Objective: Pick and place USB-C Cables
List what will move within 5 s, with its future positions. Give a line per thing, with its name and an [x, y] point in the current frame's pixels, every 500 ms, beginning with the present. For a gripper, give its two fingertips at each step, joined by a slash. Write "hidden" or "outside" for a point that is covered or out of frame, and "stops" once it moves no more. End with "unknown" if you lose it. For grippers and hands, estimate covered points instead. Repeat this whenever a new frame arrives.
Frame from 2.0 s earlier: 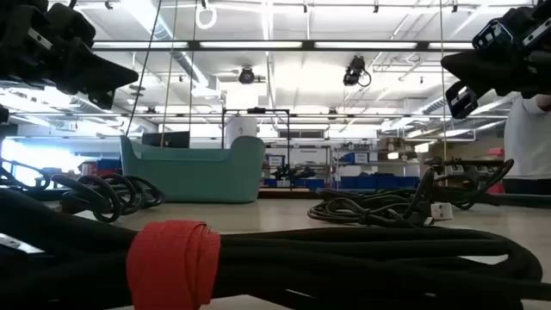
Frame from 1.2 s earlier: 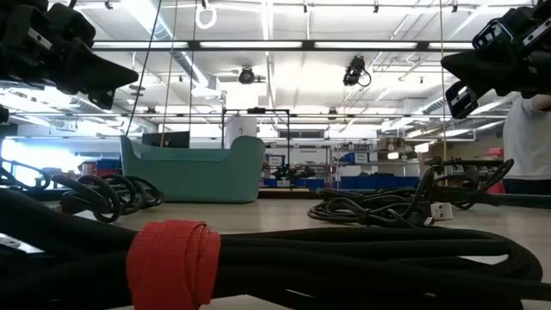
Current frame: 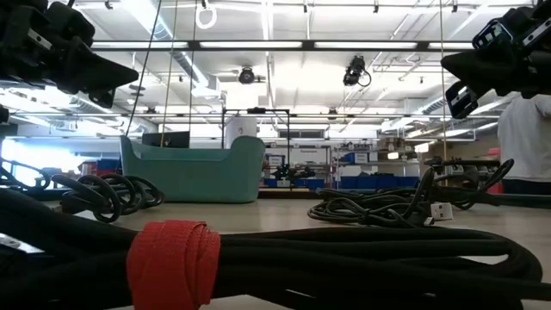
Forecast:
robot's left gripper: [137, 76]/[136, 75] [140, 76]/[139, 73] [141, 18]/[140, 15] [135, 1]/outside outside outside stops
robot's right gripper: [441, 65]/[440, 67] [441, 65]/[440, 66] outside outside outside [427, 55]/[433, 59] [412, 117]/[420, 117] [409, 158]/[417, 157] [409, 181]/[418, 180] [422, 198]/[430, 197] [433, 196]/[434, 196]

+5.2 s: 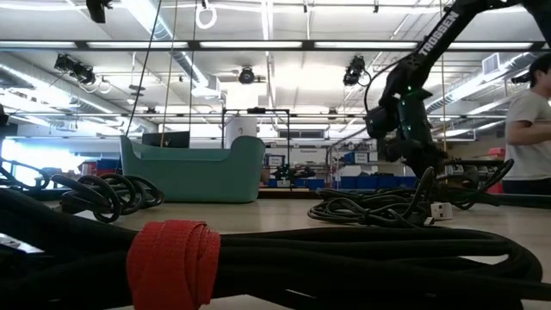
robot's right gripper: [426, 190]/[427, 191] [334, 68]/[334, 70] outside outside outside outside outside outside outside outside outside

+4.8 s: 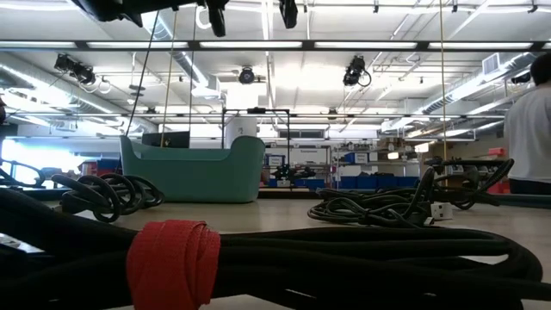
black cable bundle with red strap: hidden hidden hidden [182, 63] [173, 28] [179, 50] [191, 69] [193, 87] [194, 121] [198, 145] [204, 162]
robot's left gripper: outside outside outside [222, 63]/[224, 59] [191, 36]/[193, 34] [192, 64]/[196, 62] [212, 85]/[214, 83] [202, 94]/[201, 92] [210, 131]/[208, 129] [213, 163]/[211, 162] [216, 177]/[214, 176]

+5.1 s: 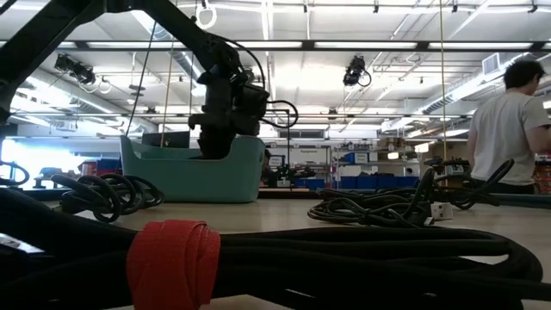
robot's left gripper: [218, 178]/[216, 177] [216, 188]/[214, 187] [215, 188]/[212, 185] [217, 182]/[215, 179] [213, 182]/[210, 178] [213, 192]/[209, 187] [225, 143]/[227, 134] [245, 54]/[247, 35] outside [145, 3]/outside [105, 102]/[153, 90]

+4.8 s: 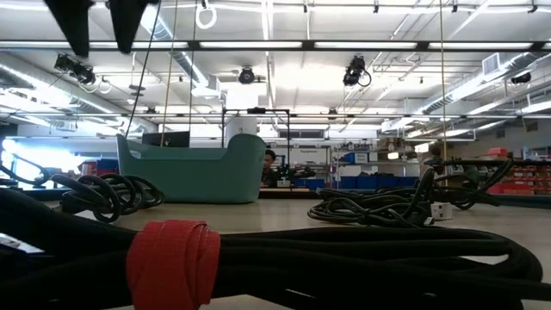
coiled black cable: [108, 196] [108, 196] [108, 196] [117, 197] [144, 86] [196, 12] [205, 34] [208, 84] [209, 90] [203, 102] [194, 126]
robot's left gripper: [84, 63]/[127, 59] [69, 152]/[120, 144] [65, 189]/[113, 181] [107, 225]/[144, 219] [152, 132]/[160, 128] [206, 5]/[208, 1] [200, 49]/[200, 47] [206, 93]/[206, 91] [204, 105]/[204, 103] [145, 98]/[144, 96] [156, 122]/[155, 120]

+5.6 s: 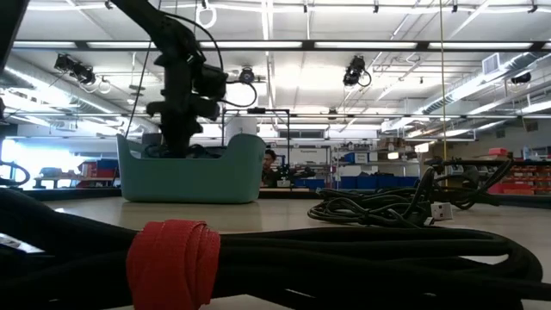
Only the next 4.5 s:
robot's left gripper: [183, 161]/[181, 160] [191, 183]/[189, 183] [187, 186]/[186, 186] [190, 181]/[186, 181] [203, 113]/[203, 111] [187, 2]/outside outside stops
robot's right gripper: outside outside outside outside outside outside [370, 58]/[376, 66] [409, 132]/[418, 136] [425, 182]/[437, 185] [431, 202]/[436, 203]

